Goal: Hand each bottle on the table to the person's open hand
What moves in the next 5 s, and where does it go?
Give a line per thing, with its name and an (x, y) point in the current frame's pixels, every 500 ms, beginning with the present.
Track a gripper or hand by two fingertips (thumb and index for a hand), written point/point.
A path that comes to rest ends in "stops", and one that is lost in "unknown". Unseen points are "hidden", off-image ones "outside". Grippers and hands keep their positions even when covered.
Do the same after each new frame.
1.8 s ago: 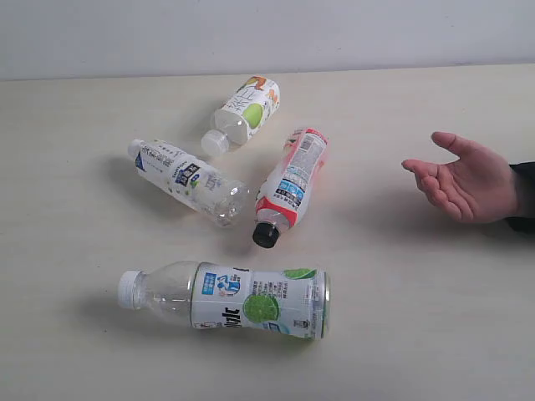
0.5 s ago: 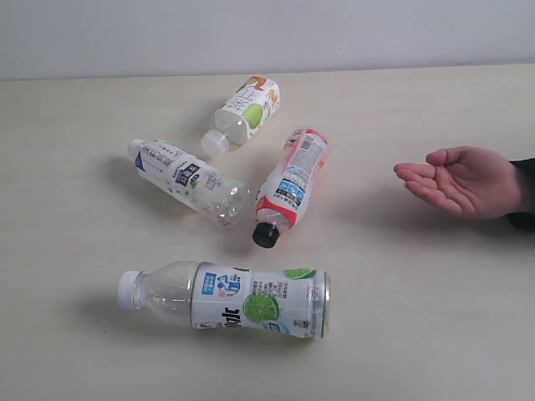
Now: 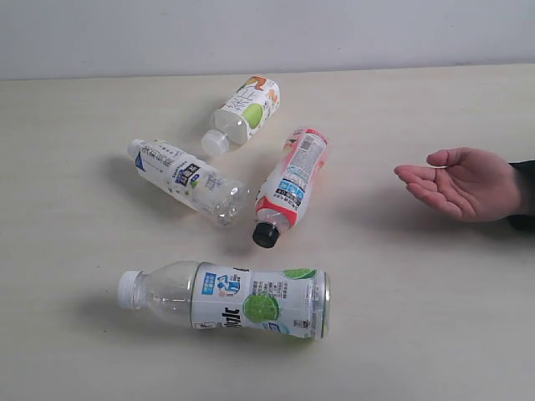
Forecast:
clear bottle with lime label: (229, 299) (229, 299) (229, 299) (229, 299) (229, 300) (228, 301) (228, 302) (228, 301) (294, 244) (408, 124) (453, 105)
robot's left gripper: outside outside (111, 201)/(111, 202) (233, 223)/(225, 296) (232, 254)/(224, 322) (229, 272)/(221, 338) (231, 280)/(225, 341) (227, 278)/(222, 342) (259, 261)/(295, 330) (369, 130)/(456, 167) (434, 113)/(528, 136)

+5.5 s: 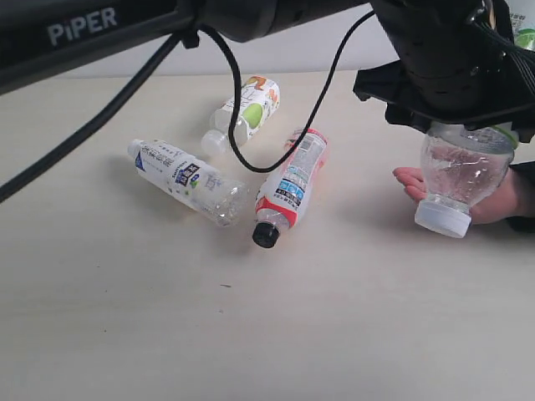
clear bottle with lime label: (480, 113) (478, 135) (474, 156) (468, 168) (464, 173) (469, 174) (471, 174) (473, 174) (478, 173) (481, 172) hidden
person's hand: (429, 152)/(393, 172) (431, 155)/(398, 174) (435, 160)/(406, 181) (437, 165)/(409, 190) (438, 167)/(409, 195) (437, 167)/(404, 198) (437, 167)/(399, 199) (434, 164)/(391, 193) (446, 152)/(412, 173) (456, 144)/(430, 159) outside
robot's left gripper: (460, 134)/outside (472, 152)/outside (474, 199)/outside (467, 208)/(530, 182) (466, 212)/(527, 187) (464, 211)/(531, 186) (459, 212)/outside (458, 199)/outside (435, 161)/(530, 159) (445, 130)/(446, 130) (370, 61)/(371, 62)

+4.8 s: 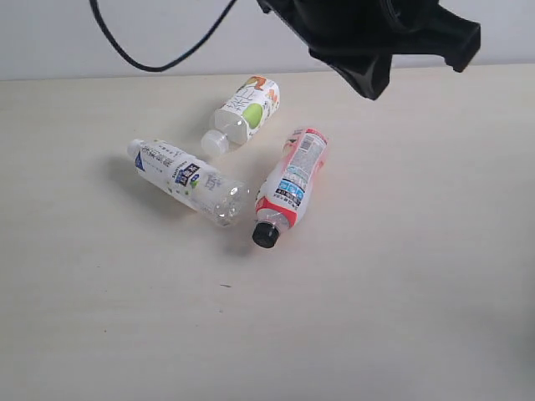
red and white bottle with black cap: (292, 184) (292, 184) (292, 184) (292, 184) (292, 184) (292, 184) (292, 184) (296, 186) (304, 189) (310, 192) (309, 185)
person's hand: outside outside outside outside outside (442, 152)/(417, 160) (428, 144)/(393, 153) (429, 143)/(395, 153) (429, 144)/(395, 155) (429, 146)/(394, 157) (427, 149)/(394, 160)
robot's left gripper: (398, 94)/(399, 95) (285, 70)/(285, 71) (202, 108)/(202, 108) (236, 79)/(236, 80) (269, 64)/(269, 65) (296, 100)/(296, 100) (288, 110)/(289, 111) (264, 71)/(322, 100) (289, 146)/(339, 167) (299, 174)/(347, 192) (310, 183)/(345, 199)

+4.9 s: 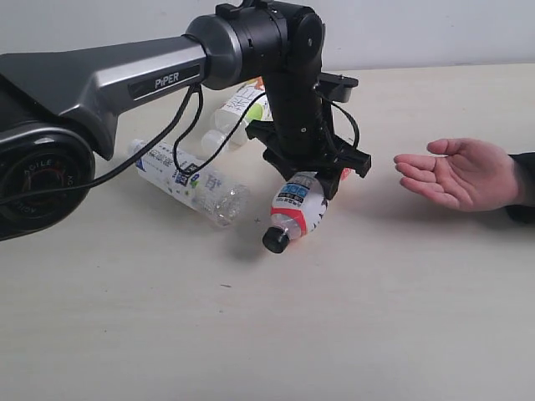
red and white bottle with black cap: (308, 193) (316, 153) (416, 152) (436, 158) (456, 165) (471, 172) (476, 174) (481, 171) (485, 169) hidden hidden
person's hand: (427, 148)/(394, 159) (428, 151)/(394, 164) (431, 153)/(397, 166) (431, 154)/(397, 168) (431, 154)/(396, 170) (431, 156)/(397, 174) (433, 158)/(400, 178) (432, 156)/(400, 175) (429, 151)/(401, 165) outside outside
robot's left gripper: (308, 182)/(347, 200) (317, 146)/(358, 159) (418, 131)/(476, 144) (455, 73)/(525, 69) (466, 149)/(526, 136) (468, 180)/(521, 167) (470, 183)/(528, 170) (445, 182)/outside (424, 129)/(529, 128) (447, 63)/(449, 64) (331, 62)/(332, 62)

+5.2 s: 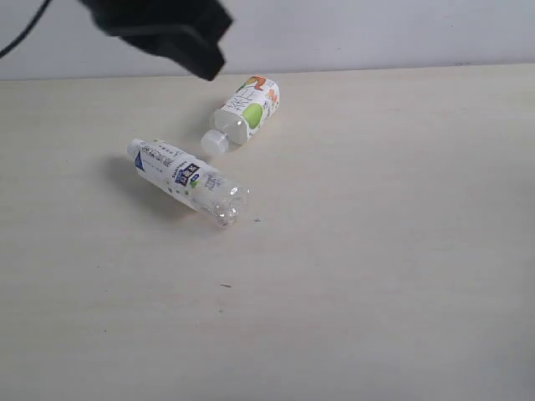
person's hand: outside outside outside outside outside outside outside (513, 105)/(497, 123) (466, 105)/(443, 118) (418, 106)/(389, 114) (409, 110)/(378, 118)
robot's left gripper: (233, 72)/(233, 72) outside outside outside outside outside outside outside outside outside (172, 68)/(172, 68)

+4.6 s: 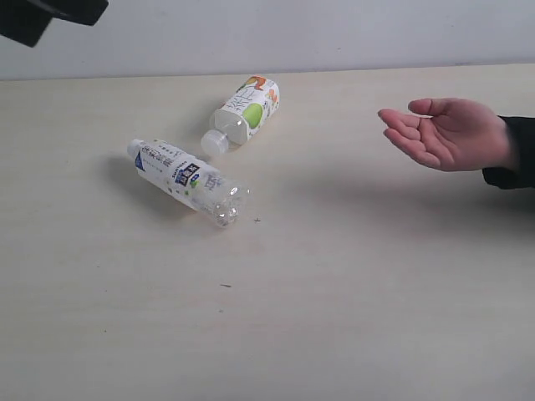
clear bottle with white and blue label: (189, 180) (189, 180) (189, 180) (189, 180) (189, 180) (189, 180) (185, 181) (183, 181) (183, 181) (179, 185) (159, 163)
person's hand: (409, 106)/(378, 113) (409, 111)/(378, 119) (409, 115)/(378, 125) (408, 117)/(378, 126) (408, 117)/(377, 126) (407, 119)/(378, 128) (407, 120)/(375, 129) (406, 120)/(375, 130) (406, 121)/(376, 130) (405, 121)/(377, 129) (404, 124)/(374, 134)
robot's left gripper: (111, 4)/(111, 5) (180, 94)/(180, 95) (183, 137)/(174, 154) (214, 125)/(185, 170) (217, 132)/(182, 174) (210, 142)/(176, 184) (213, 157)/(180, 198) (215, 165)/(183, 205) (218, 168)/(187, 207) (213, 177)/(185, 212) (196, 156)/(175, 197)

